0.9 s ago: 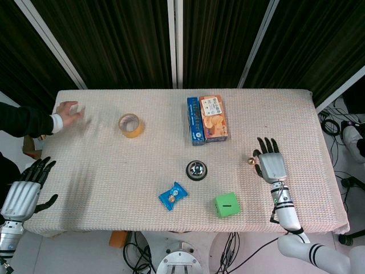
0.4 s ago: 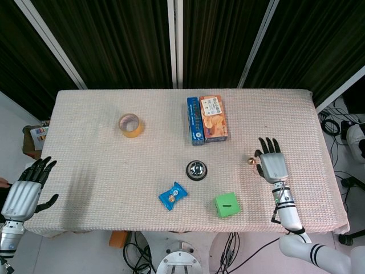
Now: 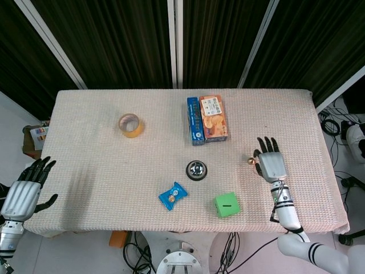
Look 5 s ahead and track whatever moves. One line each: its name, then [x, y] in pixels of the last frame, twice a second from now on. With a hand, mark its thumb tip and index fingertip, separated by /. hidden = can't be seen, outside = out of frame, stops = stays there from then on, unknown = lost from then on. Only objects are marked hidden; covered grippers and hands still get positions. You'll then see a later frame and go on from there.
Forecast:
small gold bell: [252, 162] [252, 162] [252, 162] [252, 162] [250, 161] [246, 161] [260, 155] [257, 163] [258, 166] stops
right robot hand: [257, 164]/[254, 156] [255, 163]/[253, 157] [254, 162]/[253, 157] [254, 161]/[253, 157] [253, 160]/[252, 157] [250, 160]/[248, 157] [263, 156]/[262, 151] [260, 163]/[258, 158] [261, 165]/[259, 161] [261, 168]/[257, 154] [272, 174]/[267, 148]

